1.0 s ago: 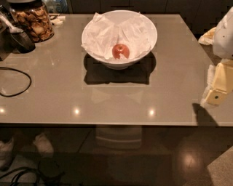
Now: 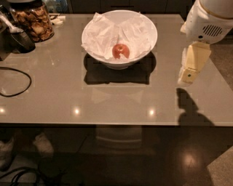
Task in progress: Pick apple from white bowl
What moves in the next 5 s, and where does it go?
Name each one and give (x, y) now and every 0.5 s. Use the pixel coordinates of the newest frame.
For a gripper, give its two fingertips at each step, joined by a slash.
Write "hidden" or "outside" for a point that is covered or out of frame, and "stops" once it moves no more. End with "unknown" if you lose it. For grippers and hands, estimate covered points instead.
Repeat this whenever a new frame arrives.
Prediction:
robot gripper with yellow fingers: (184, 85)/(182, 77) (173, 73)/(173, 66) (165, 63)/(165, 56) (156, 55)/(156, 49) (143, 48)/(143, 42) (133, 43)/(133, 37) (126, 41)/(127, 35) (121, 42)/(123, 36) (119, 43)/(121, 37) (121, 45)/(122, 39) (121, 48)/(121, 41)

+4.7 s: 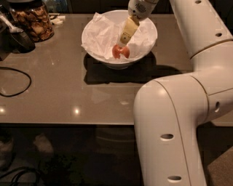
red apple: (121, 52) (121, 52) (121, 52) (121, 52) (121, 52) (121, 52) (121, 52) (121, 52) (121, 51) (122, 47) (124, 37)
robot gripper with yellow fingers: (121, 46)/(122, 39) (120, 49)/(121, 41) (119, 52)/(120, 44) (119, 54)/(120, 45) (119, 57)/(121, 47) (120, 59)/(121, 48) (120, 60)/(121, 49) (120, 60)/(121, 51) (119, 59)/(120, 52) (120, 55)/(121, 48) (123, 46)/(123, 40)

